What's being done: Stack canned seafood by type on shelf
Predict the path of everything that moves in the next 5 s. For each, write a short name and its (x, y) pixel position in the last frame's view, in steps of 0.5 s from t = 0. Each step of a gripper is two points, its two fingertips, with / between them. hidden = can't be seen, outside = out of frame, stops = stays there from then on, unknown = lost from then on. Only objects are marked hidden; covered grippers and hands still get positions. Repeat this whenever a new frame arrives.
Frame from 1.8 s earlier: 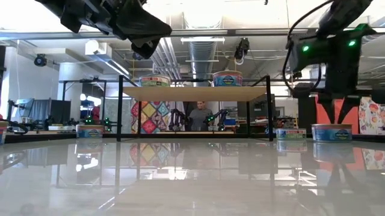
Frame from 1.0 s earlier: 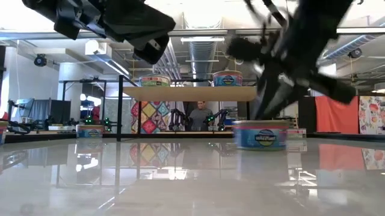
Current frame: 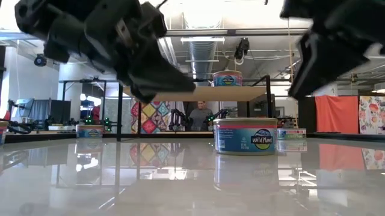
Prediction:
blue and pink salmon can: (245, 136) (245, 136) (247, 136) (251, 136) (253, 136) (242, 125) (236, 106) (230, 86) (224, 67) (224, 69) (223, 70)
robot's left gripper: (194, 87)/(194, 87) (198, 129)/(198, 129) (224, 150)/(224, 150) (221, 143)/(221, 143) (221, 135)/(221, 134) (195, 108)/(195, 108) (181, 67)/(181, 67) (188, 46)/(188, 46) (197, 40)/(197, 40) (213, 50)/(213, 50) (225, 59)/(225, 59)
robot's right gripper: (296, 97)/(291, 94) (293, 142)/(279, 137) (260, 149)/(245, 139) (265, 153)/(246, 143) (267, 151)/(245, 141) (254, 137)/(238, 132) (219, 34)/(220, 43) (213, 54)/(225, 56) (217, 70)/(229, 71) (217, 74)/(229, 76) (218, 77)/(229, 79)

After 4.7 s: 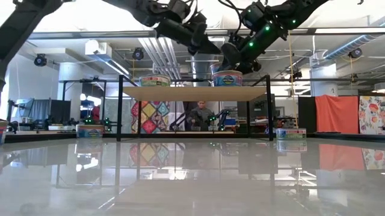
robot's left gripper: (219, 52)/(219, 52) (229, 64)/(229, 64) (232, 67)/(232, 67) (230, 70)/(230, 70) (227, 73)/(227, 73) (226, 73)/(226, 73) (229, 69)/(229, 69) (228, 27)/(228, 27) outside outside (12, 49)/(12, 49)
robot's right gripper: (217, 74)/(228, 77) (218, 77)/(230, 80) (217, 76)/(229, 79) (217, 76)/(229, 80) (218, 76)/(230, 80) (223, 73)/(235, 76) (232, 52)/(243, 57) (234, 42)/(242, 48) (241, 55)/(247, 59) (246, 33)/(242, 45) outside/(238, 29)

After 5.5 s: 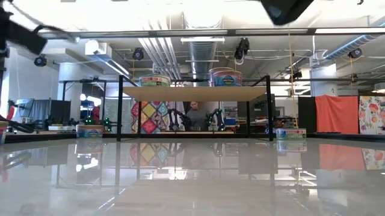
blue and pink salmon can: (0, 133) (1, 134) (46, 136) (169, 138) (186, 139) (187, 139) (188, 139) (189, 138) (193, 120) (234, 17) (233, 32)
robot's left gripper: outside outside (25, 131)/(25, 132) (177, 95)/(177, 95) (130, 77)/(130, 77) (131, 135)/(131, 135) (158, 162)/(158, 162) (163, 156)/(163, 156) (143, 136)/(143, 136) (165, 8)/(165, 8) (199, 7)/(199, 7)
robot's right gripper: outside outside outside outside/(267, 26) (282, 85)/(274, 91) (219, 120)/(230, 120) (179, 148)/(198, 134) (171, 150)/(191, 141) (183, 136)/(196, 132) (234, 16)/(230, 29) (228, 39)/(227, 46)

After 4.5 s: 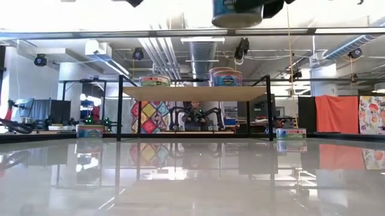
blue and pink salmon can: (237, 10) (232, 34) (227, 58) (226, 62) (226, 64) stops
robot's left gripper: (168, 1)/(168, 1) (200, 8)/(200, 8) (205, 22)/(205, 22) (219, 34)/(219, 34) (228, 53)/(228, 53) (230, 63)/(230, 63) (230, 65)/(230, 65) (228, 67)/(228, 67) (229, 61)/(229, 61) (229, 28)/(229, 28) (201, 8)/(201, 8)
robot's right gripper: (234, 14)/(230, 26) (228, 41)/(227, 48) (225, 59)/(224, 66) (223, 65)/(222, 72) (226, 70)/(223, 76) (225, 72)/(223, 78) (228, 69)/(226, 75) (236, 67)/(234, 72) (257, 59)/(263, 63) (287, 90)/(291, 90) (290, 86)/(296, 87)

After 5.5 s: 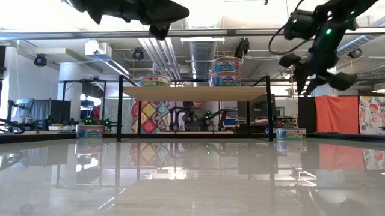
green tuna can: (291, 134) (291, 134) (291, 134) (297, 134) (306, 135) (297, 137) (259, 139) (232, 140) stops
robot's left gripper: (189, 13)/(189, 13) outside outside outside outside outside outside outside (157, 62)/(156, 62) (175, 134)/(172, 135) (197, 161)/(209, 172)
robot's right gripper: (299, 94)/(303, 96) (294, 117)/(298, 119) (290, 120)/(294, 122) (298, 135)/(300, 136) (314, 141)/(317, 142) (307, 133)/(310, 134) (246, 126)/(249, 126) (243, 58)/(245, 58) (281, 101)/(281, 99) (285, 138)/(283, 130) (268, 146)/(264, 130)

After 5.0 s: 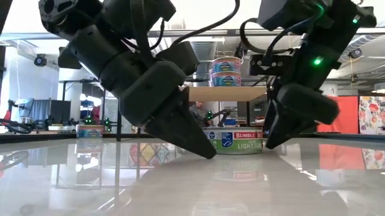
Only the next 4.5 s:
green tuna can: (232, 140) (227, 139) (224, 140) (214, 136) (215, 129) (213, 135) (212, 136) (189, 102) (166, 68) (143, 34)
robot's left gripper: (197, 161)/(208, 173) (193, 152)/(204, 164) (197, 145)/(205, 157) (205, 141)/(214, 148) (199, 144)/(210, 141) (202, 150)/(214, 151) (207, 143)/(220, 143) (204, 135)/(216, 127) (163, 54)/(159, 32) (144, 42)/(143, 36)
robot's right gripper: (271, 146)/(267, 130) (256, 147)/(252, 131) (251, 141)/(249, 126) (237, 144)/(238, 130) (236, 144)/(238, 132) (239, 138)/(241, 128) (237, 138)/(239, 129) (241, 132)/(243, 123) (214, 44)/(213, 50) (168, 26)/(175, 30)

